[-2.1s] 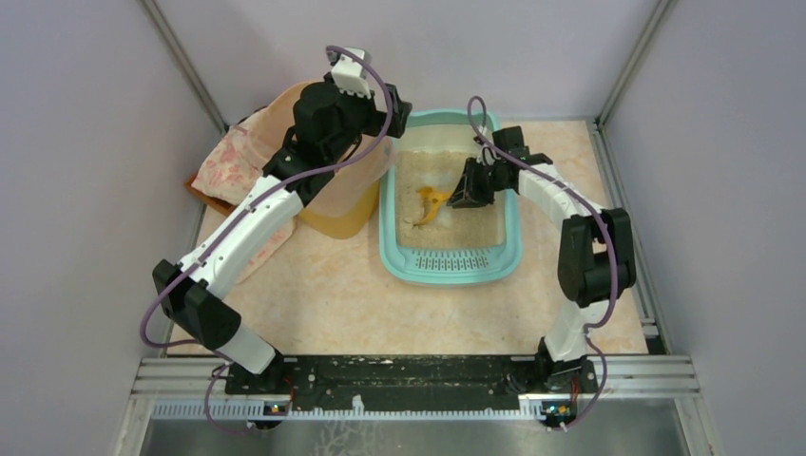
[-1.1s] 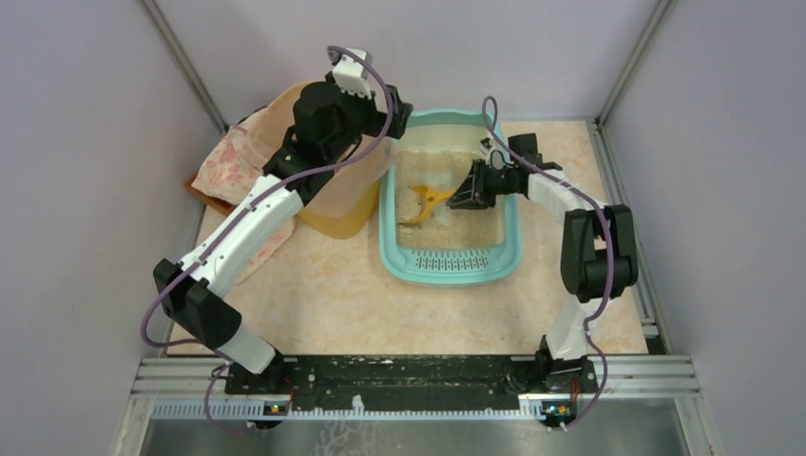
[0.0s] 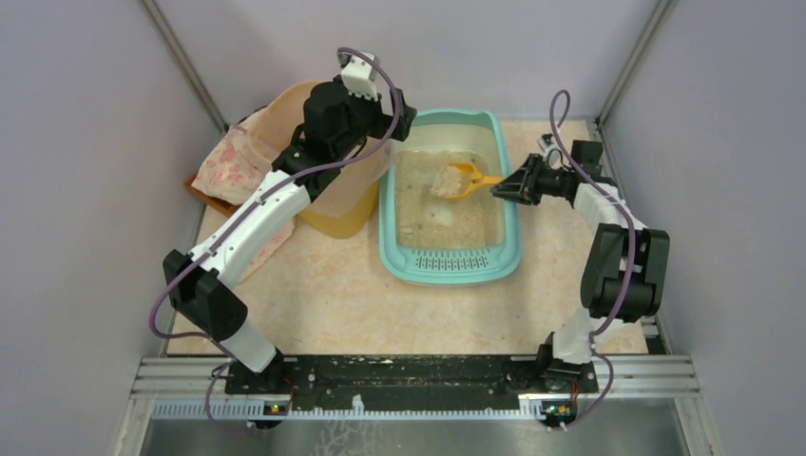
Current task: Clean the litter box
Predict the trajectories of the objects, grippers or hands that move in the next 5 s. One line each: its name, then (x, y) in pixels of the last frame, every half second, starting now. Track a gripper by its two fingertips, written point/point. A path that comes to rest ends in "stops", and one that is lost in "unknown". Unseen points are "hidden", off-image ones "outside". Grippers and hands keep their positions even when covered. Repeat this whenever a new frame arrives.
yellow litter scoop: (463, 180) (467, 173) (466, 167) (468, 162) (470, 163) (471, 168) (467, 168) (464, 169) (463, 171) (467, 163) (469, 163)
robot's right gripper: (490, 190)/(492, 192) (497, 186)/(498, 188) (495, 184)/(495, 187) (501, 183)/(500, 186) (504, 181)/(504, 184) (503, 184)/(503, 187) (500, 181)/(500, 183) (491, 188)/(492, 191) (485, 189)/(486, 192) (497, 179)/(497, 182) (491, 182)/(491, 185)

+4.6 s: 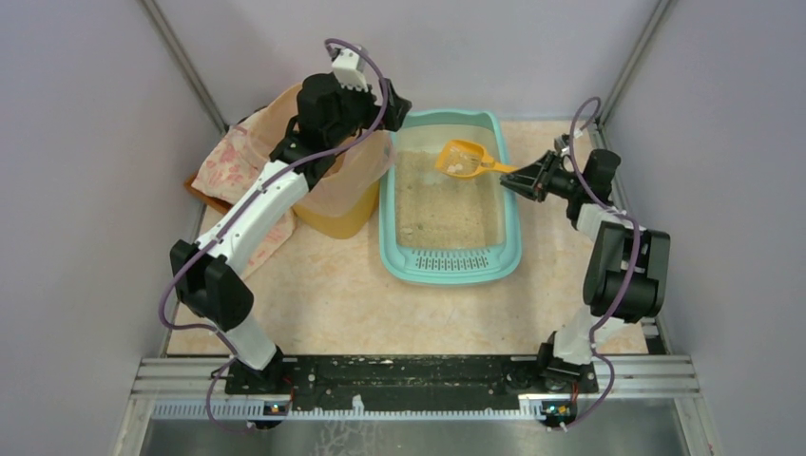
yellow litter scoop: (469, 160) (469, 164) (452, 149) (421, 115) (383, 98) (359, 103) (342, 111) (341, 96) (403, 104) (471, 125) (474, 183)
robot's left gripper: (377, 97)/(409, 102) (376, 103)/(408, 108) (367, 96)/(400, 101) (318, 102)/(350, 95) (288, 103)/(323, 92) (274, 106)/(309, 93) (277, 109)/(311, 96) (282, 111)/(316, 98) (285, 111)/(318, 99) (302, 103)/(332, 91) (320, 96)/(348, 85)
robot's right gripper: (502, 177)/(502, 180) (499, 181)/(500, 184) (489, 166)/(490, 168) (456, 130)/(456, 131) (420, 112)/(421, 114) (391, 122)/(394, 122) (369, 124)/(373, 119) (370, 119)/(374, 114) (457, 69)/(463, 68) (479, 139)/(485, 138) (485, 191)/(491, 190)

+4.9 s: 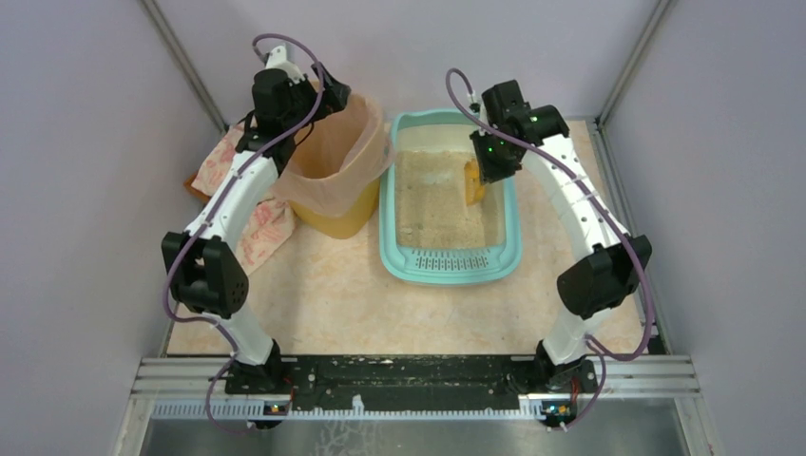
yellow litter scoop: (476, 180) (464, 202) (451, 223) (434, 223) (426, 223) (425, 222) (423, 219) (426, 216) (438, 212) (452, 199) (463, 181)
teal litter box: (450, 196) (450, 196) (450, 196) (450, 196) (450, 196) (450, 196) (450, 196) (451, 196) (458, 195) (467, 193) (467, 193)
robot's left gripper: (320, 98)/(348, 88) (312, 87)/(339, 75) (301, 84)/(329, 72) (291, 82)/(319, 70) (289, 83)/(318, 71) (289, 85)/(317, 73) (291, 84)/(318, 71) (293, 83)/(320, 71) stops
robot's right gripper: (483, 182)/(489, 181) (490, 222)/(496, 220) (462, 221)/(467, 220) (451, 221)/(454, 221) (447, 222)/(450, 223) (444, 215)/(447, 217) (444, 209)/(446, 211) (452, 206)/(454, 208) (469, 193)/(473, 194) (470, 190)/(474, 191) (478, 171)/(482, 170)

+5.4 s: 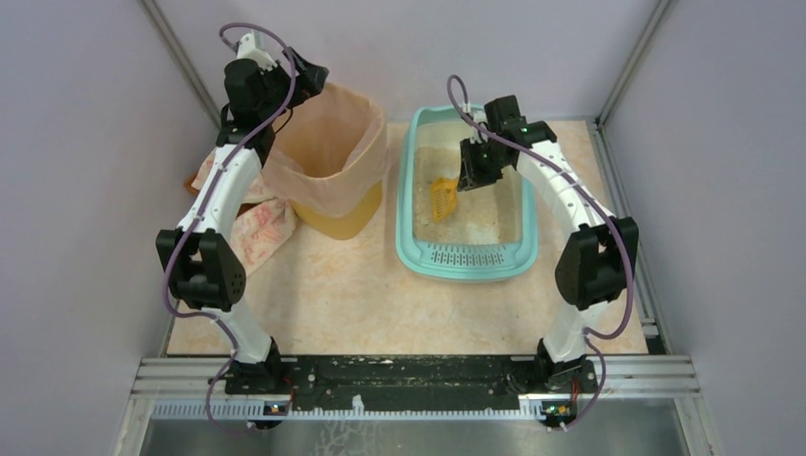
yellow litter scoop: (446, 196) (438, 212) (424, 214) (423, 214) (431, 203) (453, 178) (459, 167) (464, 164) (461, 156) (462, 156) (456, 147)
robot's right gripper: (461, 188)/(465, 188) (454, 209)/(458, 209) (441, 212)/(444, 213) (444, 212)/(447, 213) (457, 200)/(460, 202) (480, 185)/(482, 187) (497, 170)/(498, 173) (493, 178)/(494, 181) (496, 171)/(496, 174) (493, 173)/(493, 176) (489, 182)/(490, 184)

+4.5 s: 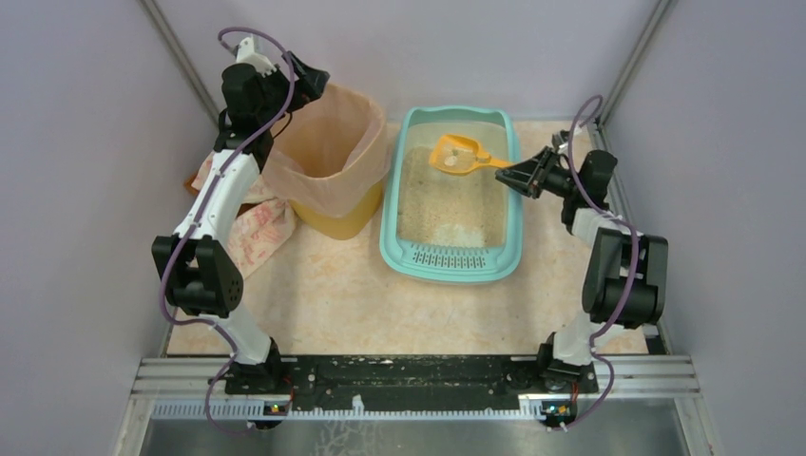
yellow litter scoop: (462, 156) (456, 147) (446, 129) (406, 106) (364, 106) (357, 120) (354, 109) (350, 122) (361, 91) (427, 85) (468, 118)
robot's right gripper: (495, 172)/(496, 175) (490, 181)/(491, 184) (478, 143)/(479, 145) (442, 97)/(443, 98) (395, 112)/(398, 112) (379, 129)/(383, 126) (377, 123)/(381, 118) (372, 141)/(375, 136) (386, 112)/(391, 108) (453, 102)/(457, 103) (494, 128)/(498, 129)

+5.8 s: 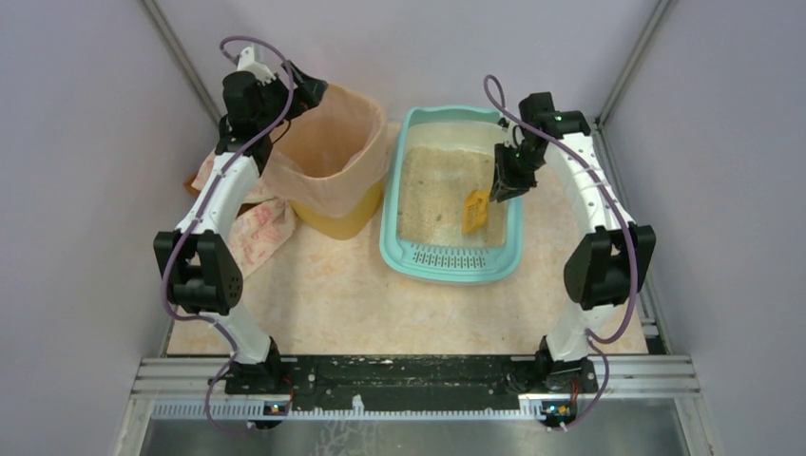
yellow litter scoop: (477, 209) (465, 210) (448, 206) (438, 204) (434, 201) (446, 194) (465, 179) (464, 168) (448, 133) (443, 119) (442, 112)
robot's left gripper: (299, 95)/(324, 83) (298, 95)/(324, 83) (298, 95)/(324, 83) (297, 92)/(323, 81) (297, 92)/(323, 80) (299, 91)/(324, 80) (320, 86)/(344, 80) (375, 94)/(393, 96) (408, 111)/(415, 119) (412, 114)/(418, 123) (397, 102)/(406, 108)
robot's right gripper: (492, 200)/(497, 200) (480, 201)/(485, 201) (467, 201)/(471, 201) (450, 211)/(453, 211) (455, 199)/(459, 199) (466, 195)/(470, 194) (481, 181)/(486, 180) (482, 176)/(486, 175) (480, 149)/(484, 148) (477, 135)/(480, 135) (479, 135)/(482, 134)

